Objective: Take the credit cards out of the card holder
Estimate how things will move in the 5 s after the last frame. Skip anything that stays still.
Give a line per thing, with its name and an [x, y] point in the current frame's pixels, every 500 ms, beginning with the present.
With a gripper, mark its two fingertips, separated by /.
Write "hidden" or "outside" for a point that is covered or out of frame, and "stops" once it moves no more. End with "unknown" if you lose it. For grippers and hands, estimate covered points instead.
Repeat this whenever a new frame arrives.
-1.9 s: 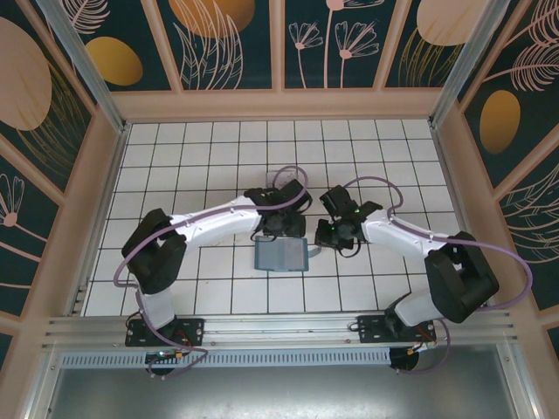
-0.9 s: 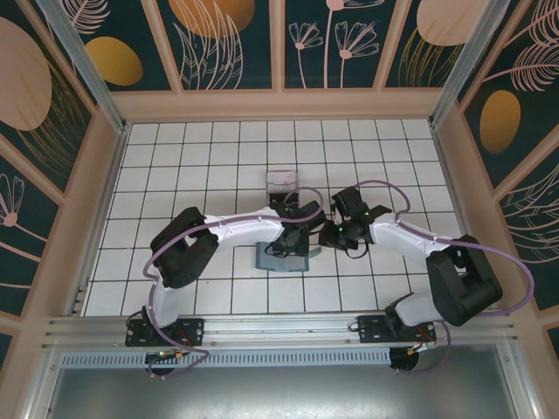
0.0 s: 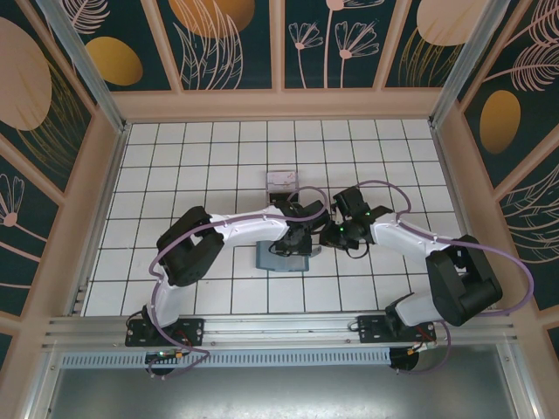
robot's left gripper: [287, 251]/[301, 251] [291, 250]/[298, 250] [287, 246]/[294, 246] [279, 246]/[288, 246] [267, 247]/[275, 248] [239, 258]/[248, 258] [247, 247]/[256, 248] [278, 248]/[290, 250] [282, 249]/[297, 251] [283, 251]/[295, 252] [285, 249]/[291, 250]
robot's right gripper: [323, 241]/[328, 243] [323, 242]/[328, 243] [323, 241]/[328, 242] [316, 236]/[322, 238] [310, 233]/[315, 234] [302, 235]/[308, 236] [296, 242]/[302, 243] [319, 237]/[325, 239] [328, 236]/[333, 237] stops

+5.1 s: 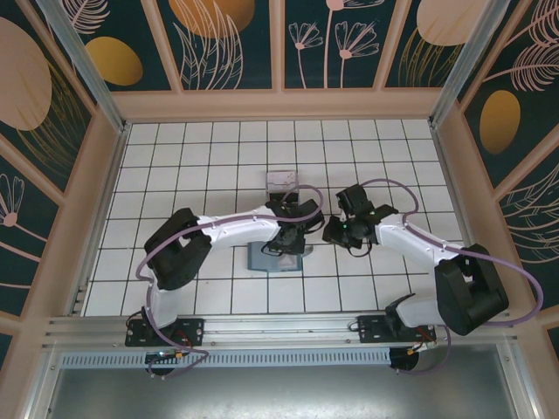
robot's left gripper: [285, 247]/[290, 248] [287, 244]/[291, 244] [281, 244]/[285, 243] [273, 240]/[283, 238] [249, 232]/[260, 230] [237, 242]/[249, 240] [240, 244]/[251, 241] [254, 250]/[263, 248] [264, 244]/[270, 243] [272, 246]/[277, 245] [281, 254]/[284, 254]
robot's right gripper: [327, 238]/[332, 240] [316, 235]/[322, 237] [295, 248]/[299, 250] [288, 253]/[292, 254] [277, 247]/[280, 248] [266, 253]/[270, 254] [265, 254]/[269, 255] [272, 243]/[276, 244] [281, 247]/[284, 248] [273, 247]/[277, 248] [281, 231]/[285, 233]

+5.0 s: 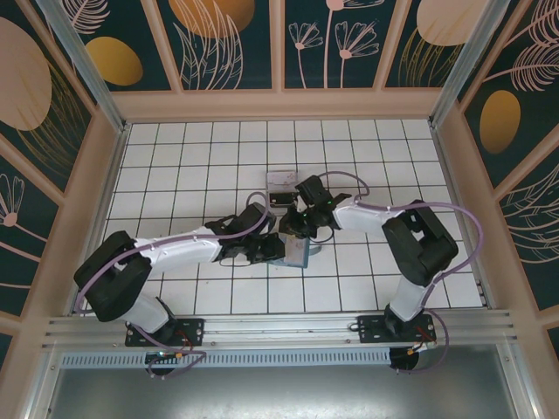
pale pink credit card: [294, 250] [294, 250] [294, 250] [294, 250] [294, 250] [293, 250] [292, 250] [290, 250] [287, 249] [284, 249] [282, 249]
robot's left gripper: [281, 254]/[284, 254] [277, 255]/[281, 254] [285, 248]/[290, 248] [278, 246]/[283, 245] [280, 248]/[285, 246] [279, 248]/[284, 247] [280, 247]/[284, 245] [277, 249]/[282, 248] [274, 246]/[279, 245] stops
robot's right gripper: [281, 231]/[284, 233] [288, 224]/[291, 225] [298, 237]/[302, 238] [301, 247]/[306, 249] stops

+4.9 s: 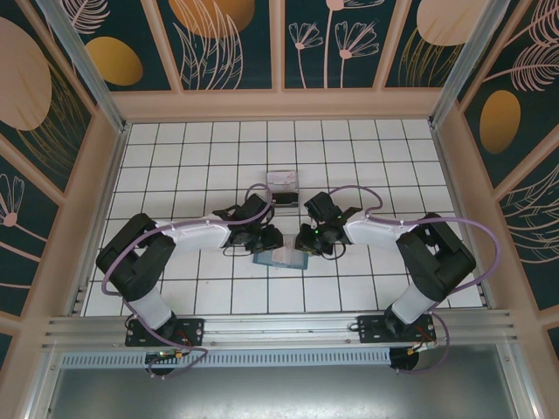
pale pink credit card: [282, 249] [281, 249] [282, 249] [283, 249] [280, 249] [276, 249] [275, 249] [276, 249] [273, 245] [268, 232] [278, 198]
robot's left gripper: [273, 246]/[280, 244] [273, 244]/[280, 242] [273, 246]/[280, 244] [276, 248]/[281, 247] [273, 248]/[277, 247] [269, 243]/[271, 243] [264, 244]/[269, 243] [267, 247]/[271, 246] [270, 243]/[271, 243] [266, 227]/[267, 227] [271, 187]/[272, 188]

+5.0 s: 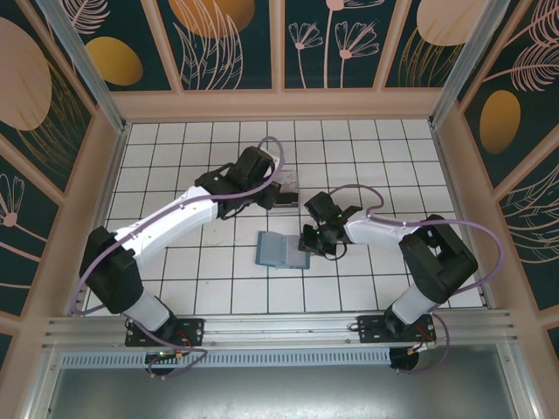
pale pink credit card: [278, 198] [280, 182] [280, 179] [280, 179] [281, 181] [282, 180] [282, 180] [282, 180] [282, 180] hidden [282, 180]
robot's left gripper: [271, 188]/[271, 188] [288, 166]/[288, 167] [286, 169]/[286, 170] [282, 176]/[282, 176] [281, 178]/[281, 179] [280, 171]/[282, 179] [281, 150]/[284, 159] [275, 151]/[281, 154] [270, 203]/[277, 203] [287, 224]/[294, 225] [294, 242]/[303, 244]
robot's right gripper: [303, 249]/[308, 250] [306, 246]/[311, 247] [308, 243]/[313, 244] [311, 243]/[316, 244] [312, 243]/[317, 244] [312, 243]/[317, 244] [312, 243]/[317, 244] [311, 244]/[316, 245] [308, 239]/[314, 240] [311, 237]/[317, 238] [331, 243]/[337, 245]

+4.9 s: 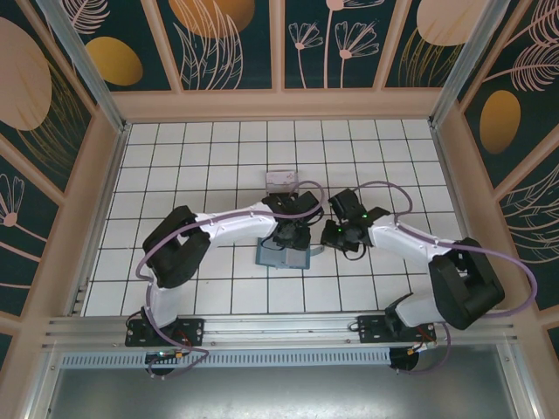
robot's left gripper: [293, 242]/[302, 244] [296, 248]/[307, 250] [296, 248]/[302, 249] [292, 247]/[302, 249] [290, 248]/[302, 250] [295, 248]/[302, 249] [285, 246]/[291, 248] [279, 241]/[287, 243] [269, 244]/[275, 245] [265, 246]/[270, 248] [255, 258]/[262, 259]
robot's right gripper: [326, 241]/[331, 243] [338, 240]/[343, 242] [338, 240]/[343, 242] [338, 240]/[344, 242] [338, 239]/[344, 241] [338, 238]/[343, 241] [338, 237]/[343, 239] [334, 235]/[340, 237] [323, 235]/[329, 237] [314, 234]/[319, 235] [310, 235]/[316, 237]

